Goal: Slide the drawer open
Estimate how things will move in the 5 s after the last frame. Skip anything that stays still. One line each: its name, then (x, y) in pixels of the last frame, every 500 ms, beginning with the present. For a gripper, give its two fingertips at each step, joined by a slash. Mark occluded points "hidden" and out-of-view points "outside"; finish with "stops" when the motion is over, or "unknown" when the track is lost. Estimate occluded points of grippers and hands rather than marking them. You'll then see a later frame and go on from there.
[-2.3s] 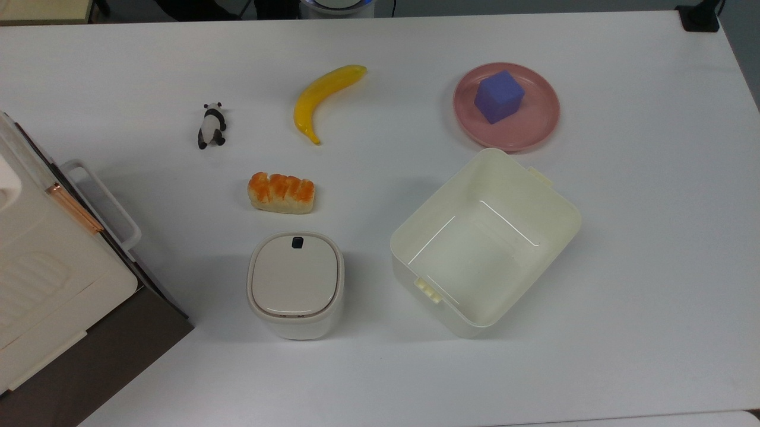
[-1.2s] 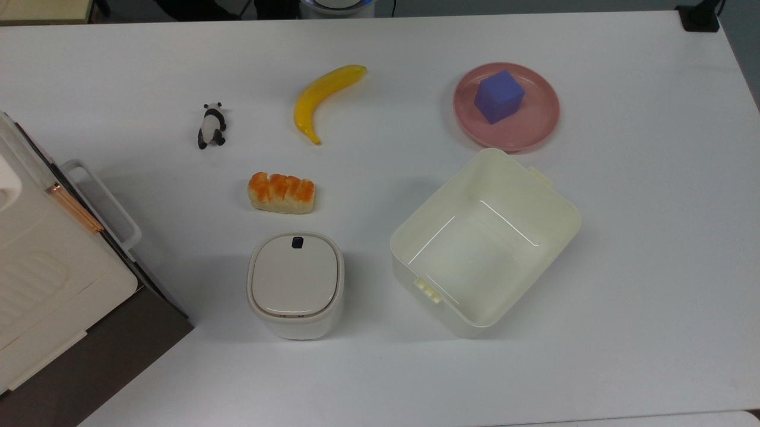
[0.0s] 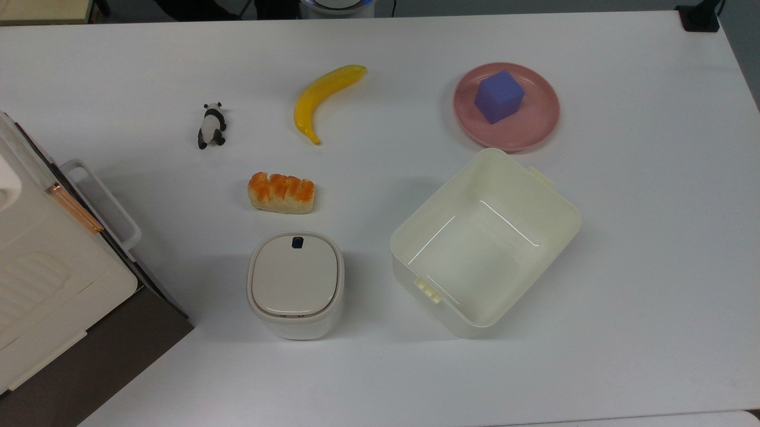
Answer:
gripper: outside outside (136, 35)/(203, 31) (109, 99)/(178, 94) (108, 151)/(174, 146) (95, 174)/(160, 170) (80, 180)/(147, 177) (87, 189)/(151, 184) (100, 199)/(164, 192) (106, 203)/(169, 195) (121, 208)/(183, 200)

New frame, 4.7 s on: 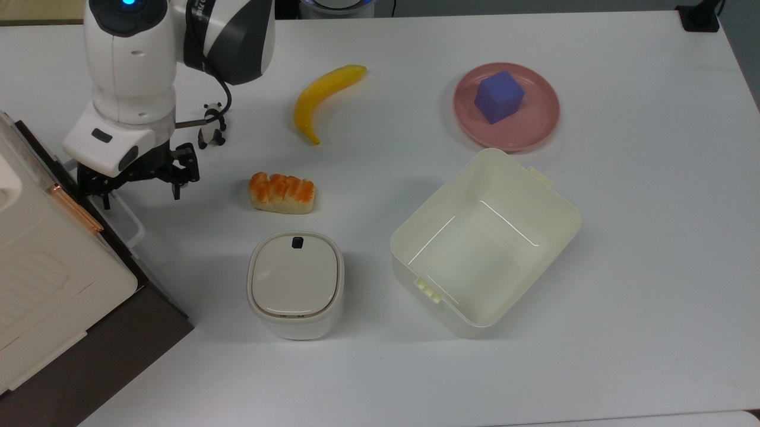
wooden drawer with white handle: (46, 246) (53, 241) (60, 236) (72, 228) (84, 221) (93, 216) (101, 211) stops
gripper: (111, 205)/(174, 197) (123, 208)/(185, 201) (132, 208)/(194, 201) (155, 209)/(216, 200) (165, 203)/(225, 193) (174, 196)/(233, 185) (180, 192)/(238, 180) (185, 187)/(243, 175) (156, 167)/(219, 159) (127, 116)/(196, 115) (147, 43)/(216, 49)

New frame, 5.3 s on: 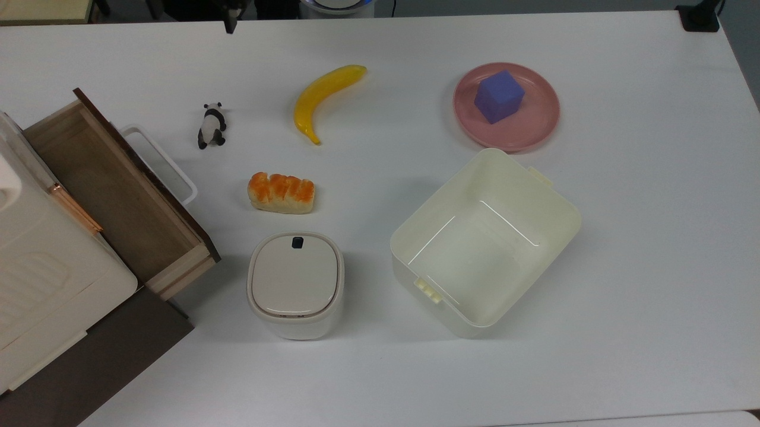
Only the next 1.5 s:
gripper: (160, 17)/(227, 30) (186, 12)/(249, 27) stops

